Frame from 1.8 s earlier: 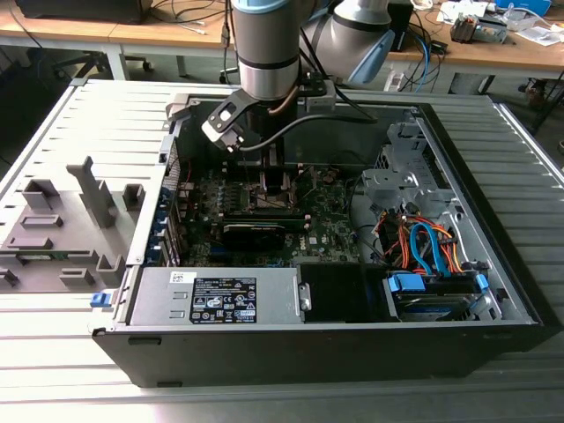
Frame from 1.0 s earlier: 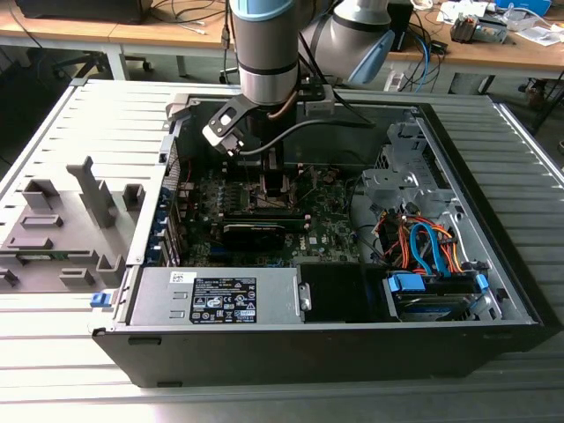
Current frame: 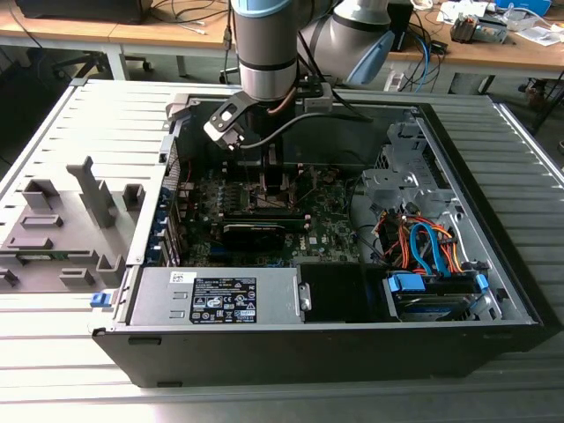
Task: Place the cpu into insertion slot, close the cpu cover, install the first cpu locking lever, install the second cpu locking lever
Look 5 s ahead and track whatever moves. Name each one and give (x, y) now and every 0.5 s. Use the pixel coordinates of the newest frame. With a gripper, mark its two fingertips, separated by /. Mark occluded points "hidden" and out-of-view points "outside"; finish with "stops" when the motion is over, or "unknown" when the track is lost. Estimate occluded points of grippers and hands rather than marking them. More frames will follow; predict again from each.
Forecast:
gripper: (274, 193)/(273, 176) (274, 194)/(273, 177) (274, 195)/(273, 178) (274, 196)/(273, 179) (274, 197)/(273, 181) (274, 199)/(273, 182) (274, 202)/(273, 184) (274, 204)/(272, 186) stops

